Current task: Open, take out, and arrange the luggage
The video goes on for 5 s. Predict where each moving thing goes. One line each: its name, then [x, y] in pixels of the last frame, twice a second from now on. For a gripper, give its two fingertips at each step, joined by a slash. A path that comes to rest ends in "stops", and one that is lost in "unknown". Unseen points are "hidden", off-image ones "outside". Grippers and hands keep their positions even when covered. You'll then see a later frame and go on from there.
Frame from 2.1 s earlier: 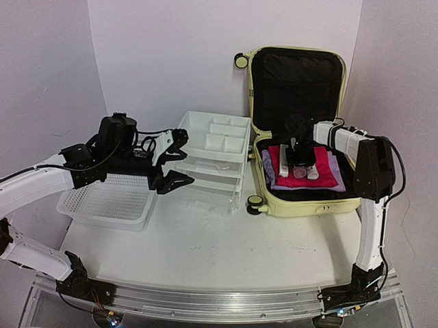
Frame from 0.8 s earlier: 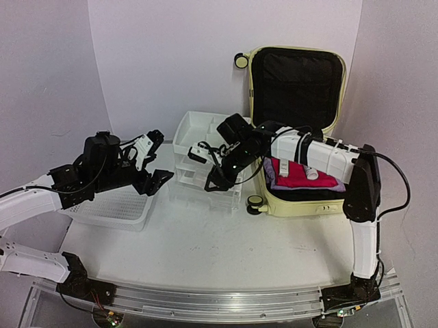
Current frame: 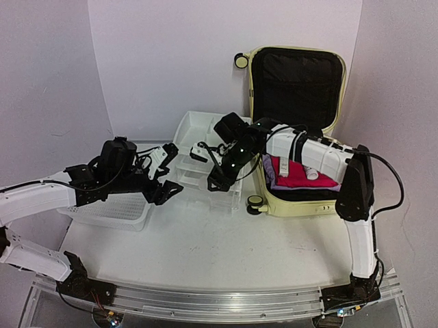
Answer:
white plastic drawer organizer: [211, 158] [211, 158] [211, 158] [211, 158] [211, 158] [211, 158] [210, 161] [207, 167] [205, 170] stops
robot's left gripper: [169, 171]/[182, 188] [193, 199]/[195, 202] [204, 191]/[206, 194] [205, 181]/[211, 188] [205, 194]/[213, 216] [212, 193]/[216, 217] [211, 197]/[214, 216] [204, 208]/[208, 226] [206, 217]/[209, 234] [204, 214]/[207, 236] [191, 178]/[198, 206]
robot's right gripper: [210, 190]/[218, 173] [249, 178]/[264, 164] [272, 187]/[290, 176] [276, 186]/[294, 175] [278, 188]/[296, 177] [278, 189]/[296, 179] [278, 190]/[296, 179] [284, 175]/[305, 172] [276, 159]/[294, 159] [276, 158]/[292, 159] [281, 163]/[289, 163]

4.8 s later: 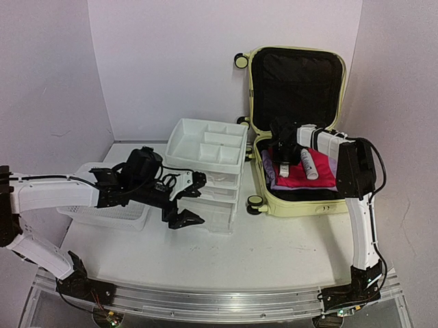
long white box: [284, 161] [271, 171] [258, 181] [231, 193] [200, 205] [203, 211] [204, 205] stops
robot's left gripper: [200, 196]/[203, 221] [182, 167]/[193, 195] [168, 162]/[183, 186] [142, 150]/[165, 168] [125, 150]/[150, 165] [127, 151]/[152, 166] [128, 152]/[153, 167] [131, 154]/[156, 170] [133, 155]/[157, 171] [139, 155]/[163, 170] [137, 151]/[161, 166]
robot's right gripper: [279, 163]/[290, 164] [284, 156]/[290, 157] [275, 168]/[279, 167] [209, 210]/[212, 204] [199, 213]/[201, 206] [203, 214]/[204, 207] [202, 207]/[204, 195] [204, 209]/[207, 194] [208, 204]/[214, 189] [290, 164]/[307, 159] [303, 165]/[317, 168]

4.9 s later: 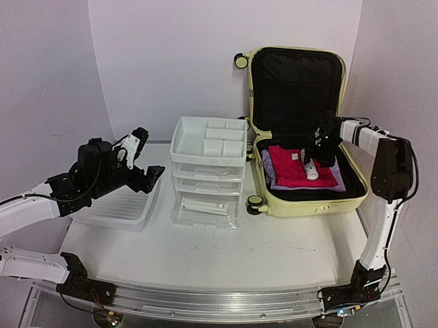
white spray bottle: [309, 165] [314, 160] [281, 170] [222, 192] [201, 209] [203, 211] [204, 214] [205, 215] [205, 215] hidden hidden
white plastic drawer organizer: [208, 169] [208, 169] [208, 169] [208, 169] [208, 169] [208, 169] [208, 169] [208, 169] [208, 169] [207, 166] [207, 159]
robot's left gripper: [139, 153]/[163, 168] [137, 151]/[161, 166] [141, 155]/[165, 170] [140, 154]/[164, 169] [133, 151]/[158, 164] [131, 151]/[156, 165] [132, 153]/[157, 166] [140, 147]/[164, 154] [163, 135]/[180, 137] [170, 142]/[178, 143] [172, 142]/[177, 143]
robot's right gripper: [304, 163]/[320, 166] [308, 167]/[314, 168] [287, 155]/[292, 155] [217, 205]/[220, 197] [207, 213]/[208, 204] [207, 218]/[208, 202] [209, 208]/[214, 187] [211, 230]/[217, 219] [208, 236]/[212, 226] [211, 224]/[214, 215] [204, 209]/[209, 200]

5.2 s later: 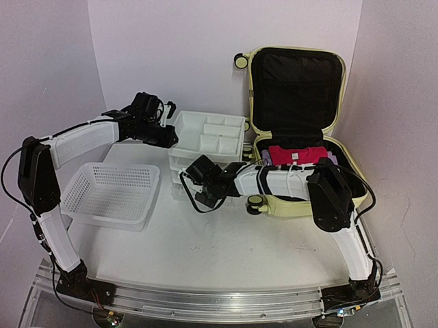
white spray bottle: hidden hidden hidden hidden [201, 183] [188, 172] [162, 164] [150, 163] [145, 163] hidden hidden
white plastic drawer organizer: [207, 156] [207, 156] [207, 156] [205, 155] [204, 153] [188, 141] [160, 134] [147, 133] [142, 133] stops
white perforated basket: [110, 195] [110, 195] [110, 195] [110, 195] [110, 195] [110, 195] [110, 195] [110, 195] [111, 196] [114, 196] [135, 193]
robot's left gripper: [174, 141]/[177, 142] [173, 142]/[177, 142] [173, 142]/[178, 142] [173, 142]/[177, 142] [173, 138]/[177, 139] [160, 126]/[163, 126] [128, 121]/[130, 121] [107, 121]/[118, 121] [99, 121]/[116, 115] [131, 194]/[149, 188] [178, 202]/[193, 196]
robot's right gripper: [206, 195]/[211, 186] [205, 198]/[211, 187] [202, 208]/[205, 202] [206, 200]/[209, 195] [208, 208]/[215, 197] [248, 199]/[259, 187] [256, 196]/[268, 184] [259, 194]/[272, 181] [259, 193]/[273, 179] [254, 199]/[268, 185] [259, 199]/[273, 185]

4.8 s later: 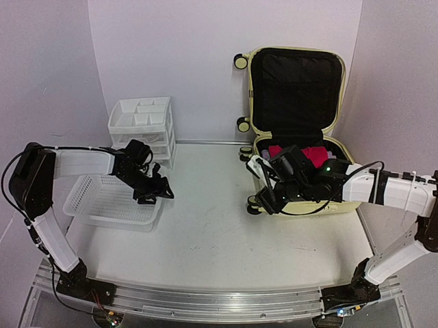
white perforated basket: [116, 196] [175, 186] [195, 182] [206, 178] [210, 176] [208, 177] [208, 177] [208, 177] [209, 178] [209, 177] [207, 180]
robot's left gripper: [158, 203]/[173, 197] [218, 190]/[232, 183] [235, 182]/[248, 174] [250, 177]/[262, 167] [246, 181]/[259, 173] [185, 161]/[199, 157] [156, 176]/[173, 177] [158, 193]/[172, 192] [156, 190]/[173, 189] [155, 184]/[173, 183] [151, 191]/[172, 191]
robot's right gripper: [256, 200]/[270, 186] [266, 197]/[281, 183] [274, 197]/[290, 184] [274, 198]/[291, 184] [279, 182]/[307, 171] [282, 174]/[309, 169] [277, 172]/[303, 168] [279, 179]/[296, 172] [278, 186]/[293, 175] [280, 186]/[289, 178] [282, 183]/[284, 181]

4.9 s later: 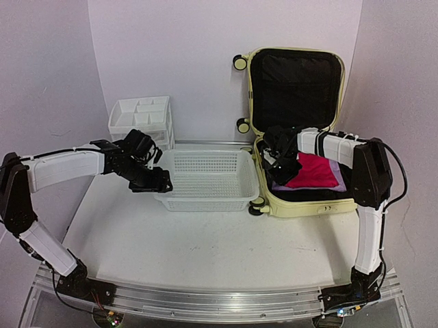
robot's left gripper: [153, 189]/[172, 189] [143, 190]/[164, 193] [158, 171]/[177, 165] [235, 163]/[247, 142] [265, 175]/[273, 154] [273, 176]/[279, 155] [272, 176]/[281, 158] [269, 165]/[280, 151] [272, 178]/[279, 157] [274, 177]/[279, 156] [274, 177]/[279, 160]
robot's right gripper: [281, 184]/[286, 180] [284, 179]/[284, 179] [287, 174]/[288, 173] [289, 171]/[290, 170] [288, 171]/[289, 171] [288, 168]/[288, 168] [288, 169]/[289, 169] [288, 169]/[288, 169] [286, 169]/[286, 169] [283, 171]/[283, 171] [285, 165]/[285, 165]

